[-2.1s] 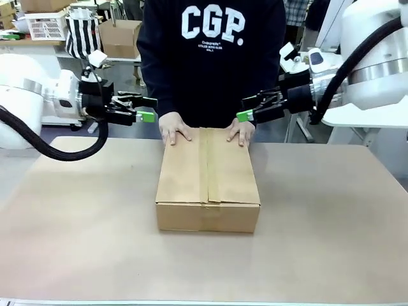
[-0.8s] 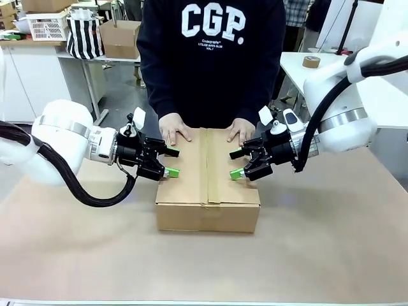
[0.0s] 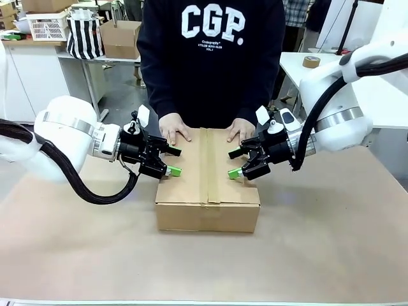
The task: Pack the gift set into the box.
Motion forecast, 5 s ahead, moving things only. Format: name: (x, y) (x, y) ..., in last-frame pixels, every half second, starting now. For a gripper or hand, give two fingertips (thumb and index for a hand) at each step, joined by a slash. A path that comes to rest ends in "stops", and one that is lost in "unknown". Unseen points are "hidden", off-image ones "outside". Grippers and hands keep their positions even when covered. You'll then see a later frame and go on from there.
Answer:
brown packing tape roll: (311, 62) (311, 62) (311, 62) (311, 62) (311, 62) (318, 59) (280, 57) (233, 62) (228, 73) (224, 82) (213, 86)
hand on the left: (189, 140)/(173, 145) (189, 140)/(173, 145) (215, 126)/(208, 132) outside outside (231, 128)/(228, 133) (232, 84)/(231, 90) (230, 43)/(231, 50) (226, 50)/(227, 55) (227, 58)/(226, 62) (218, 65)/(219, 69)
hand on the right: (228, 142)/(241, 146) (228, 142)/(241, 146) (234, 130)/(242, 136) (251, 108)/(257, 115) (287, 73)/(294, 74) (311, 57)/(319, 53) (274, 50)/(274, 57) (230, 47)/(221, 64) (226, 57)/(217, 69) (221, 62)/(218, 73) (213, 61)/(215, 73)

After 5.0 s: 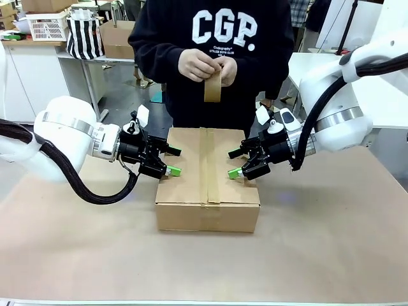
brown packing tape roll: (213, 86) (205, 96) (209, 117) (211, 128) (212, 131) (212, 131) (212, 128) (211, 122) (209, 113) stops
hand on the left: (218, 65)/(219, 69) (208, 116)/(212, 124) (217, 193)/(210, 198) (218, 231)/(207, 235) (214, 230)/(203, 238) (213, 226)/(206, 235) (213, 159)/(212, 175) (206, 105)/(206, 123) (200, 94)/(200, 108) (205, 97)/(208, 112) (208, 104)/(211, 120)
hand on the right: (213, 61)/(215, 73) (204, 80)/(211, 90) (210, 108)/(217, 117) (212, 125)/(220, 132) (212, 129)/(221, 135) (212, 128)/(221, 135) (210, 120)/(219, 128) (210, 111)/(218, 120) (209, 103)/(216, 112) (209, 102)/(215, 111) (208, 106)/(214, 114)

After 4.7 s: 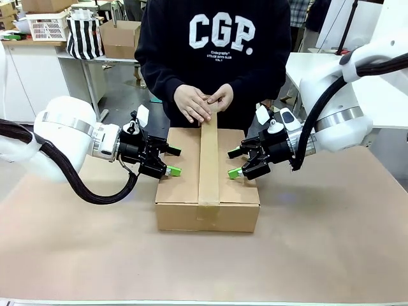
brown packing tape roll: (209, 111) (207, 115) (206, 121) (206, 129) (213, 126) (222, 120) (241, 119) (264, 120) (255, 115) (255, 116) (258, 120)
hand on the left: (207, 98)/(211, 113) (208, 108)/(212, 124) (209, 113)/(212, 129) (211, 122)/(213, 135) (210, 127)/(214, 139) (210, 130)/(214, 142) (197, 128)/(196, 140) (173, 127)/(164, 137) outside outside outside
hand on the right: (208, 101)/(215, 110) (207, 109)/(213, 117) (207, 115)/(213, 123) (208, 121)/(214, 128) (210, 115)/(218, 122) (217, 109)/(227, 117) (236, 107)/(245, 116) (258, 107)/(267, 116) (245, 105)/(256, 108) (246, 105)/(257, 107) (249, 108)/(260, 111)
robot's left gripper: (180, 173)/(181, 153) (180, 173)/(181, 153) (180, 173)/(181, 153) (180, 173)/(181, 153) (180, 173)/(181, 154) (180, 173)/(181, 154) (180, 173)/(181, 153) (180, 173)/(181, 153) (181, 173)/(182, 153) (182, 153)/(186, 137) (176, 137)/(182, 138)
robot's right gripper: (228, 158)/(229, 175) (228, 158)/(229, 175) (228, 158)/(229, 175) (228, 158)/(229, 175) (228, 158)/(229, 175) (228, 158)/(229, 175) (228, 158)/(229, 175) (228, 158)/(229, 175) (228, 158)/(228, 174) (229, 156)/(230, 169) (237, 153)/(244, 153)

